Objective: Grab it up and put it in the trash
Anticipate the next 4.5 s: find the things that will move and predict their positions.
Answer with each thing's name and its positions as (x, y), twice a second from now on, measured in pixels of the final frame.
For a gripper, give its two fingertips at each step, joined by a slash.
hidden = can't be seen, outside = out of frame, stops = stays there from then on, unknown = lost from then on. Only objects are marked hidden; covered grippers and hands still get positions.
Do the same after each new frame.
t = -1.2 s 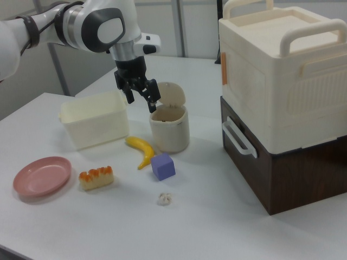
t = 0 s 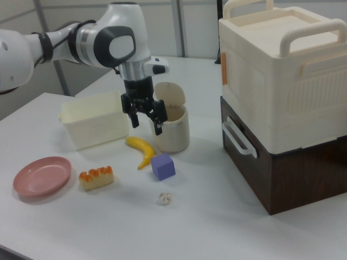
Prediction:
crumpled white paper ball: (165, 199) (165, 199) (165, 199) (165, 199) (169, 178) (174, 136) (165, 113) hidden hidden hidden
gripper: (160, 135)/(139, 128) (173, 156)/(151, 149) (175, 186)/(152, 180) (171, 204)/(154, 201) (169, 199)/(164, 198) (177, 130)/(172, 129) (161, 109)/(156, 108) (167, 100)/(150, 93) (148, 104)/(129, 98) (141, 113)/(120, 106)

